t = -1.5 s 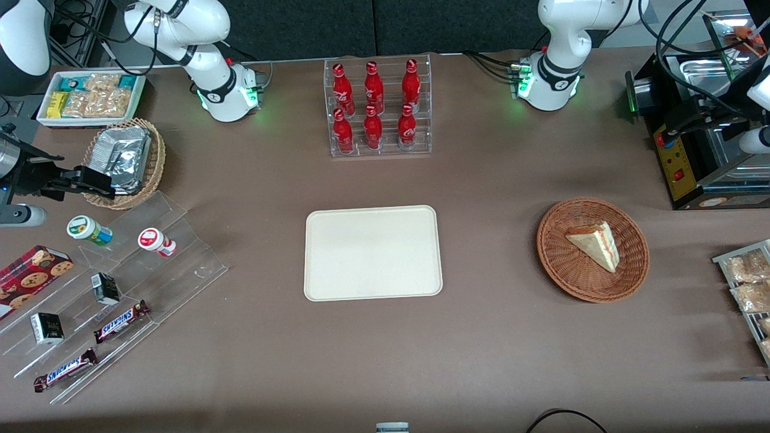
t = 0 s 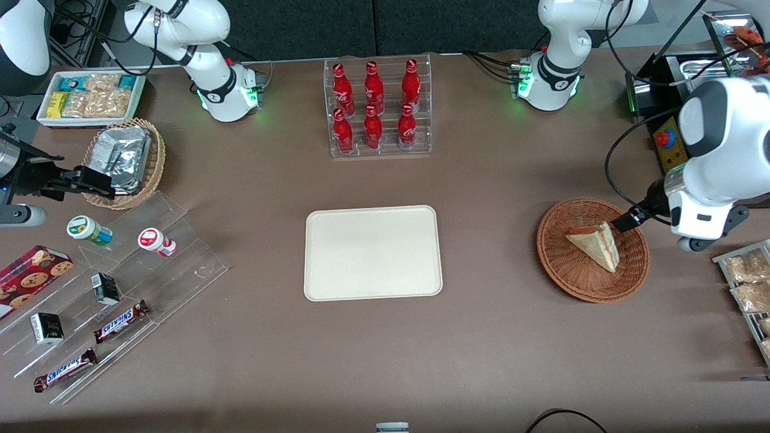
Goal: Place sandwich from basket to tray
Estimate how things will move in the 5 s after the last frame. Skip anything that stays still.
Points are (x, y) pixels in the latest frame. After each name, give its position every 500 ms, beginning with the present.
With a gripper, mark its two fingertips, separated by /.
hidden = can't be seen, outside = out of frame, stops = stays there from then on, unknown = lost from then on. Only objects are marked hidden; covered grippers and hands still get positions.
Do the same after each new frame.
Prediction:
triangular sandwich: (597, 244) (597, 244) (597, 246) (598, 248) (599, 250) (603, 240) (583, 226) (543, 216) (484, 215) (432, 219) (401, 231)
gripper: (616, 225)/(646, 202) (607, 236)/(629, 212) (594, 238)/(613, 216) (590, 241)/(607, 220) (597, 244)/(604, 234) (595, 236)/(599, 232) (596, 211)/(601, 208) (540, 200)/(546, 198) (476, 192)/(482, 190) (428, 195)/(434, 194) (398, 212)/(403, 211)

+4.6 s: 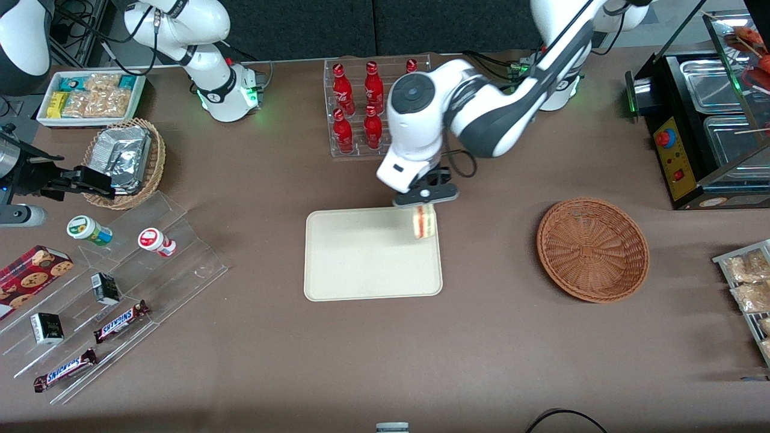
triangular sandwich: (422, 220) (400, 233) (394, 244) (392, 248) (392, 245) stops
gripper: (419, 197)/(425, 196) (395, 215)/(400, 215) (393, 227)/(398, 227) (387, 233)/(401, 232) (377, 237)/(409, 232) (382, 214)/(419, 204) (436, 199)/(478, 184) (530, 185)/(578, 171) (610, 163)/(664, 155) (692, 133)/(751, 129) (696, 100)/(754, 96)

